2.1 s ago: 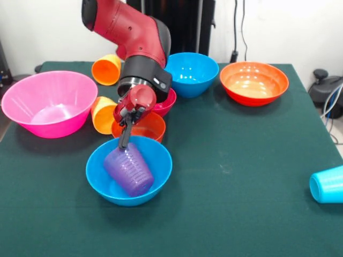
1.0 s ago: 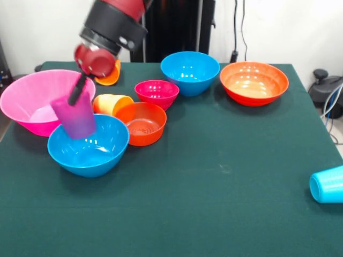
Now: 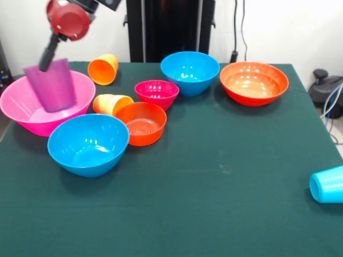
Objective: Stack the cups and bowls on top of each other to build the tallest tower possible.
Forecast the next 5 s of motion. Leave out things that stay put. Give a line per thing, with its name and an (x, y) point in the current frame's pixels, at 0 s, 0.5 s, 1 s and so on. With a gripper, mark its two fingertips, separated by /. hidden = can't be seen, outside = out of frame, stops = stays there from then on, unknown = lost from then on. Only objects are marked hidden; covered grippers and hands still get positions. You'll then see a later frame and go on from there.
translucent purple cup: (51, 85) (90, 94) (116, 96) (134, 98) (131, 95) (122, 97) (121, 99) (140, 93) (138, 86) (136, 84) (135, 83)
small orange bowl: (140, 124) (141, 124) (140, 123) (134, 118) (134, 109) (131, 101) (126, 97) (135, 91) (134, 93) stops
small magenta bowl: (157, 96) (157, 96) (158, 95) (160, 93) (160, 88) (157, 81) (146, 76) (133, 72) (135, 67) stops
yellow-orange cup: (114, 108) (114, 107) (116, 101) (117, 96) (113, 92) (109, 90) (103, 90) (101, 91) (100, 87) stops
yellow-orange cup: (103, 70) (101, 69) (99, 69) (96, 68) (94, 68) stops
gripper: (42, 68)/(42, 68) (80, 85)/(80, 85) (107, 91)/(107, 91) (122, 90)/(122, 90) (120, 91)/(120, 91) (109, 109)/(109, 109) (105, 119)/(105, 119) (135, 98)/(135, 98) (157, 68)/(157, 68) (138, 60)/(138, 60) (118, 66)/(118, 66)

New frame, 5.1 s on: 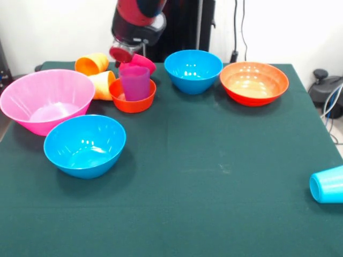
gripper: (117, 65)/(117, 65) (77, 11)/(77, 11) outside outside outside (84, 35)/(73, 36) (105, 65)/(96, 64) (112, 70)/(102, 68) (93, 64)/(84, 62) (70, 55)/(62, 53) (64, 52)/(56, 50)

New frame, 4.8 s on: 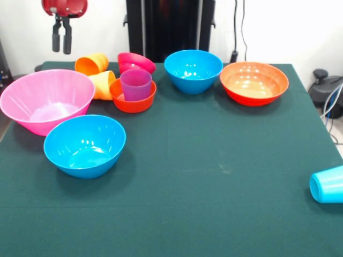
gripper: (65, 52)/(57, 50) (65, 52)/(57, 50) (66, 52)/(58, 50) (60, 49)/(52, 47) (56, 48)/(48, 47) (54, 48)/(46, 46) (47, 46)/(40, 45) (49, 46)/(41, 45) (50, 46)/(42, 45) (53, 45)/(45, 43) (69, 41)/(58, 39)

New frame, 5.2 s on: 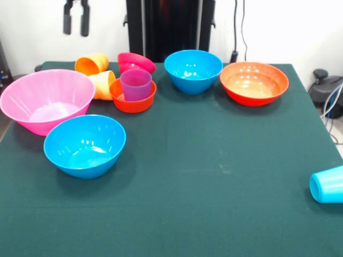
gripper: (81, 34)/(69, 33) (104, 4)/(90, 3) outside (125, 16)/(110, 16) (165, 48)/(149, 47) (141, 52)/(127, 51) (109, 55)/(99, 53) (112, 60)/(102, 58) (102, 39)/(92, 37) (78, 16)/(71, 13) (83, 20)/(78, 15)

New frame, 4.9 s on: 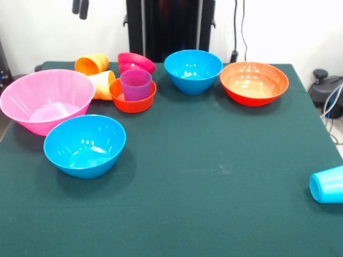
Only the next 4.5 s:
yellow-orange cup: (92, 66) (92, 66) (92, 66) (92, 66) (92, 66) (92, 66) (91, 66) (87, 65) stops
gripper: (80, 16)/(75, 12) (87, 29)/(82, 23) (99, 38)/(93, 32) (122, 40)/(114, 35) (137, 38)/(130, 35) (101, 37)/(93, 37) (90, 56)/(80, 56) (81, 56)/(70, 57) (63, 52)/(54, 51) (60, 50)/(52, 47)

